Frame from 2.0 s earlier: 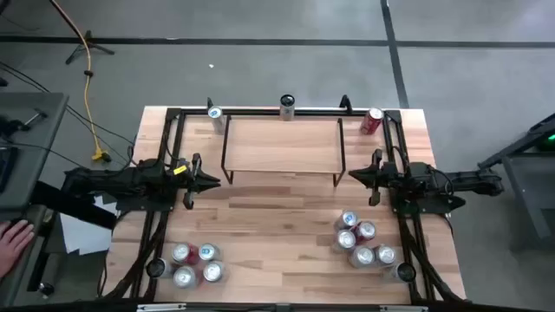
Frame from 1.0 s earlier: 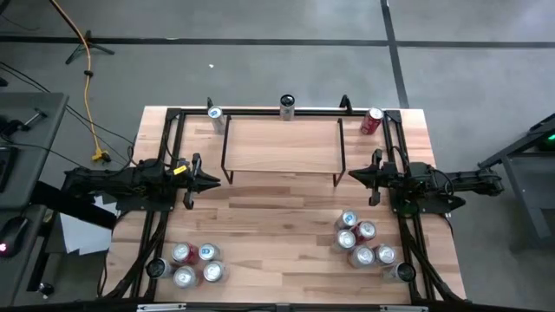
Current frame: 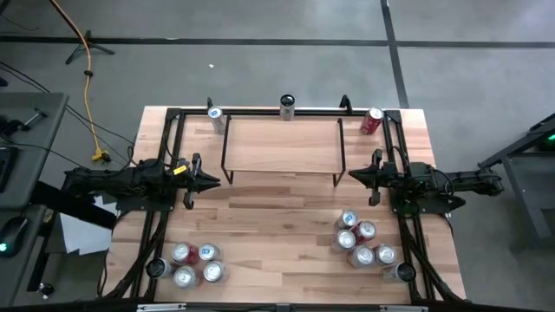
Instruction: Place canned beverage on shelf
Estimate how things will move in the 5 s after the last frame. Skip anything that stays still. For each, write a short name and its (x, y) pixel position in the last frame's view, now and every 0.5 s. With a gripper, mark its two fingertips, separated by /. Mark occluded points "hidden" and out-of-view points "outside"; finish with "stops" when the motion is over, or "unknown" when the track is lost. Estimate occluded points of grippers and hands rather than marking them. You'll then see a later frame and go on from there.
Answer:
robot's left gripper: (220, 182)/(220, 183) (220, 182)/(220, 183) (220, 182)/(220, 183) (220, 182)/(220, 183) (220, 182)/(220, 183) (220, 182)/(220, 183) (220, 182)/(220, 183) (220, 182)/(220, 183) (220, 182)/(220, 182) (218, 179)/(218, 179) (192, 151)/(191, 151)

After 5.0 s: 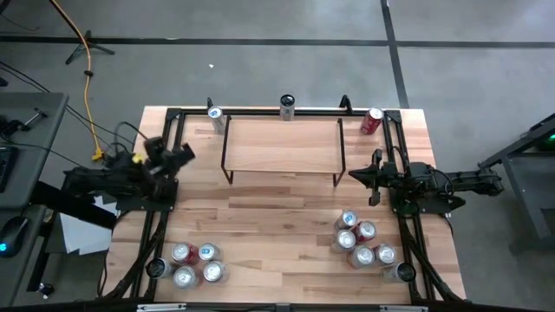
slim silver and blue can: (217, 120) (217, 120) (217, 120) (217, 120) (217, 120) (217, 120) (217, 120) (216, 118) (214, 110) (214, 106) (225, 122)
robot's left gripper: (192, 151)/(191, 151) (204, 114)/(208, 122) (207, 87)/(222, 92) (204, 101)/(218, 103) (205, 107)/(220, 110) (205, 113)/(219, 116) (208, 112)/(222, 115) (210, 114)/(220, 116) (208, 114)/(216, 116) (201, 89)/(209, 90) (214, 77)/(221, 82)

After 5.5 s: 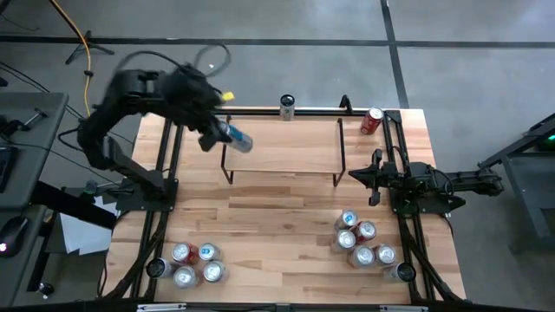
slim silver and blue can: (236, 137) (235, 143) (237, 147) stops
robot's left gripper: (223, 127)/(227, 134) (226, 135)/(230, 143) (232, 138)/(237, 146) (234, 140)/(238, 149) (232, 136)/(238, 148) (237, 117)/(241, 132) (240, 128)/(231, 144) (242, 133)/(232, 146) stops

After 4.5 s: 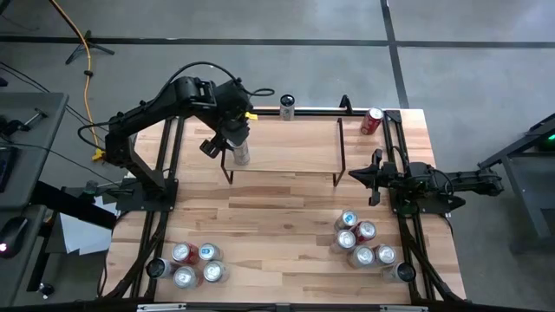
robot's left gripper: (245, 133)/(235, 147) (244, 136)/(235, 149) (244, 138)/(235, 151) (244, 130)/(243, 139) (234, 129)/(239, 137) (234, 129)/(239, 140) (234, 125)/(239, 140) (239, 113)/(234, 131) (240, 126)/(230, 142) (246, 124)/(236, 139) (247, 124)/(237, 139)

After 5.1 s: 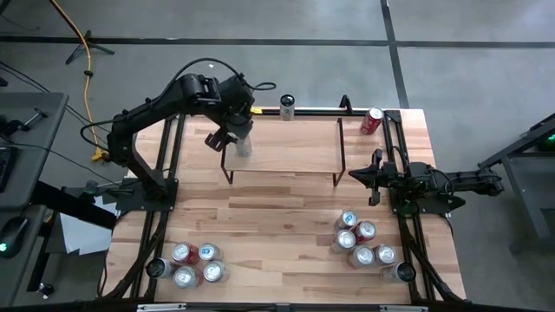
robot's left gripper: (247, 124)/(237, 138) (249, 125)/(240, 139) (247, 127)/(241, 136) (240, 118)/(242, 127) (229, 123)/(234, 131) (232, 122)/(237, 131) (232, 120)/(238, 132) (238, 111)/(238, 126) (242, 113)/(238, 128) (238, 108)/(232, 123) (238, 119)/(232, 133)

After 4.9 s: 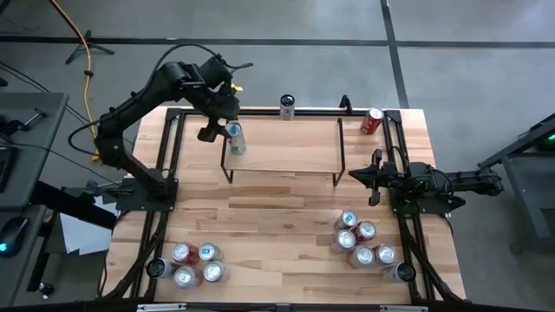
robot's left gripper: (237, 121)/(231, 134) (237, 126)/(231, 139) (236, 122)/(232, 135) (235, 122)/(235, 130) (226, 119)/(232, 125) (228, 123)/(236, 129) (228, 125)/(237, 132) (227, 126)/(238, 137) (220, 107)/(230, 121) (247, 113)/(248, 130) (240, 108)/(241, 124)

